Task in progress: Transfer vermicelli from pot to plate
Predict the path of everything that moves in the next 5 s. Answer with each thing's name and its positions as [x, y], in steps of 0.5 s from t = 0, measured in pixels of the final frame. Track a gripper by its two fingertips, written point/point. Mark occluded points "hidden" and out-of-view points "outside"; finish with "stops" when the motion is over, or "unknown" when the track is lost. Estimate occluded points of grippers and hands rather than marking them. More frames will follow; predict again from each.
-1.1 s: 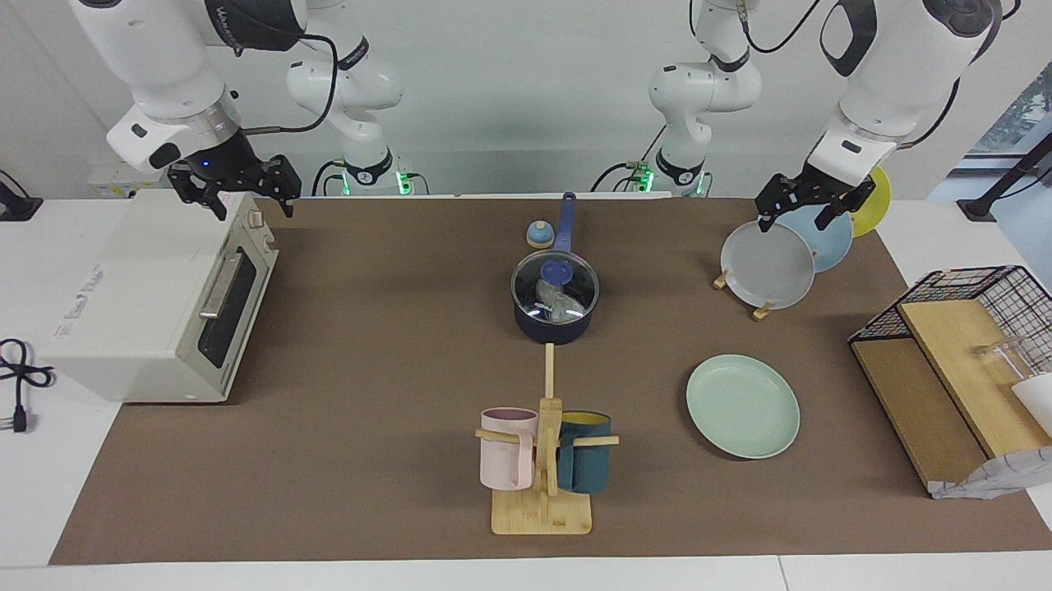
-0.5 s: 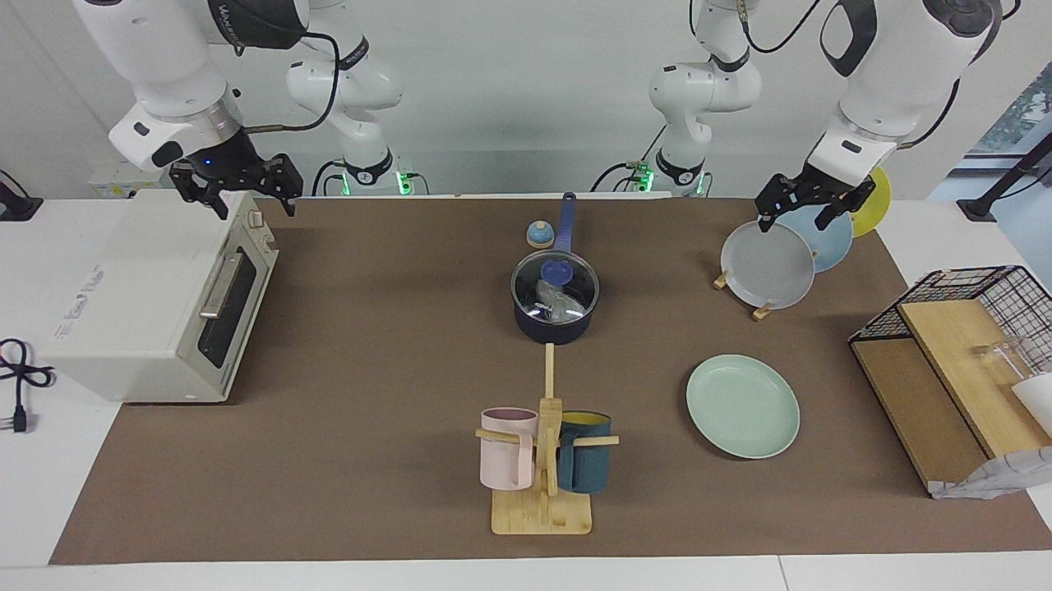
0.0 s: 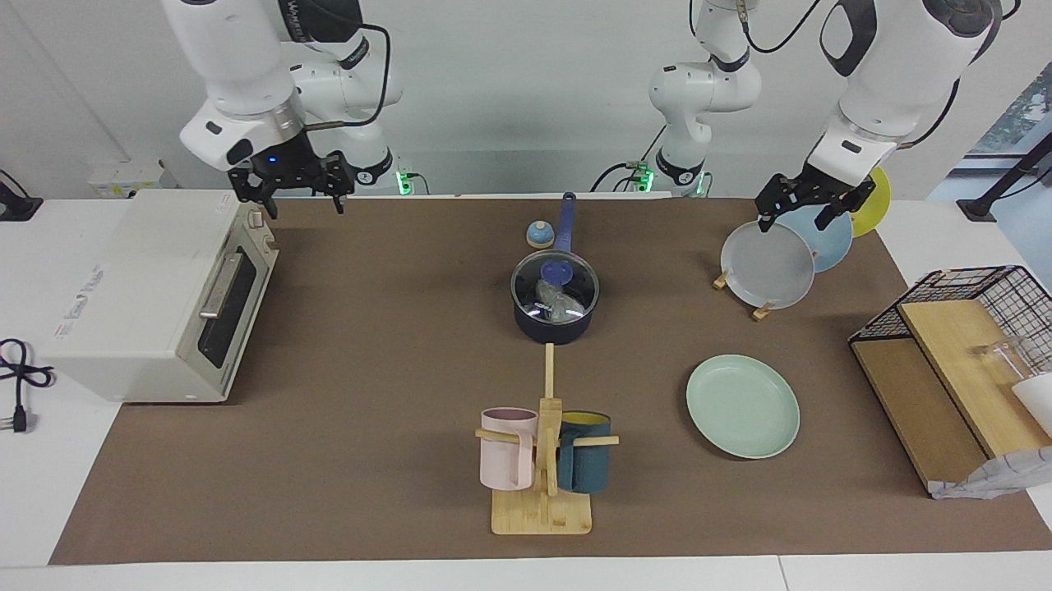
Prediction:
glass pot lid with blue knob: [556, 287] [556, 287] [556, 287] [556, 287] [556, 287] [556, 287] [554, 288] [526, 301] [451, 330] [371, 360] [346, 382]
robot's left gripper: [767, 228]/[820, 225] [767, 228]/[820, 225] [767, 228]/[820, 225] [767, 228]/[820, 225] [767, 228]/[820, 225] [767, 228]/[820, 225] [765, 228]/[818, 226] [766, 228]/[818, 225] [741, 227]/[795, 226] [540, 264]/[586, 262] [535, 298]/[578, 295]
robot's right gripper: [277, 215]/[338, 210] [421, 235]/[475, 233] [520, 256]/[569, 256] [534, 266]/[581, 265] [537, 275]/[576, 274] [540, 276]/[574, 276] [542, 277]/[573, 276] [517, 285]/[550, 281] [435, 319]/[470, 310] [335, 356]/[370, 342] [327, 380]/[360, 366]

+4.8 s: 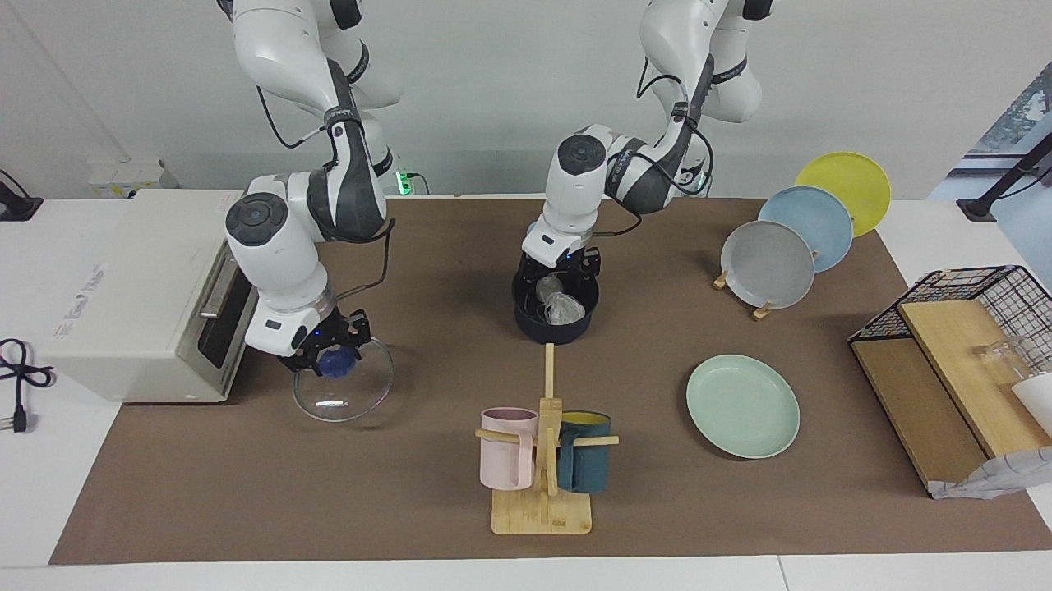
glass pot lid with blue knob: [342, 378] [353, 388] [360, 394] stops
white vermicelli bundle: [559, 302] [560, 304] [561, 305] [561, 304] [626, 274] [743, 345] [745, 396] stops
robot's left gripper: [533, 293]/[576, 290] [533, 306]/[575, 303] [543, 309]/[565, 308] [557, 301]/[565, 301] [686, 281]/[696, 280] [757, 367]/[765, 367] [746, 400]/[755, 399] [749, 380]/[782, 380] [789, 258]/[842, 255] [769, 239]/[819, 235] [772, 232]/[824, 227]
robot's right gripper: [322, 373]/[356, 359] [331, 390]/[364, 376] [335, 391]/[373, 375] [317, 366]/[367, 347] [273, 276]/[330, 261] [265, 229]/[323, 217] [253, 227]/[311, 218] [240, 225]/[298, 218] [232, 223]/[292, 217] stops

